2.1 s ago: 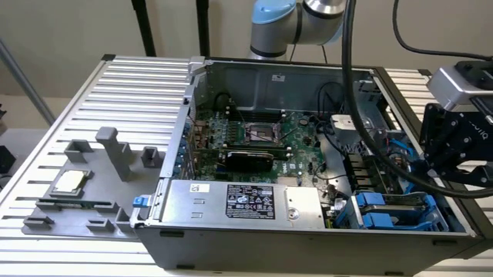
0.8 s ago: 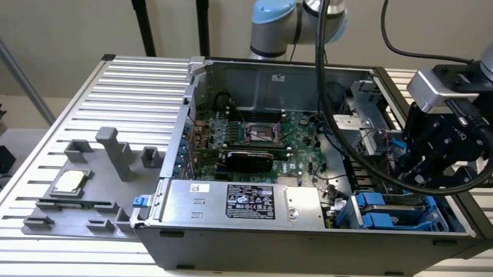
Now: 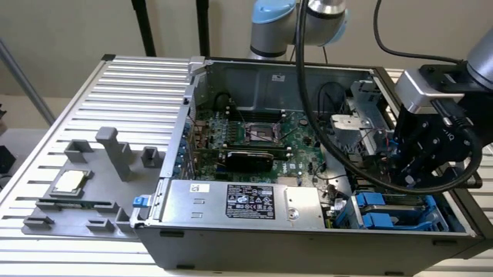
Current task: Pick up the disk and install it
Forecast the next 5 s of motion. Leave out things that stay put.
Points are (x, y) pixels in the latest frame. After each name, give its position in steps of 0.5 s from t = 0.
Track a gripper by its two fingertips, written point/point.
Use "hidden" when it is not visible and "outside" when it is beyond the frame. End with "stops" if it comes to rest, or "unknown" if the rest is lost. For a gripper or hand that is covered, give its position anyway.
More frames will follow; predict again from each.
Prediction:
gripper: (388, 148)/(415, 199) (391, 154)/(419, 207) (400, 161)/(429, 216) (410, 164)/(442, 220) (413, 165)/(446, 221) (413, 164)/(446, 221) (413, 163)/(446, 219) (414, 162)/(447, 218) stops

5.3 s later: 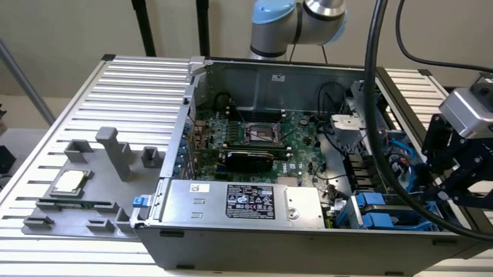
gripper: (414, 160)/(448, 215) (425, 189)/(425, 189) (425, 189)/(425, 189) (424, 188)/(424, 188) (421, 187)/(421, 187) (411, 187)/(411, 187) (404, 187)/(404, 187) (405, 190)/(405, 190) (407, 194)/(407, 194) stops

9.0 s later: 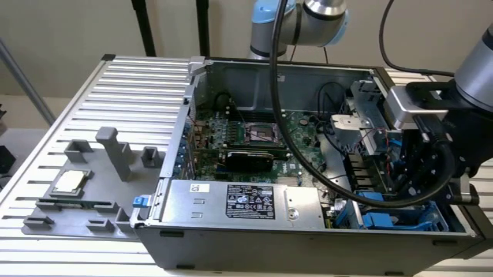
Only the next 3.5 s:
gripper: (403, 192)/(403, 192) (403, 192)/(403, 192) (403, 193)/(403, 193) (402, 193)/(402, 193) (401, 193)/(401, 193) (401, 193)/(401, 193) (396, 165)/(417, 216) (400, 161)/(421, 212)

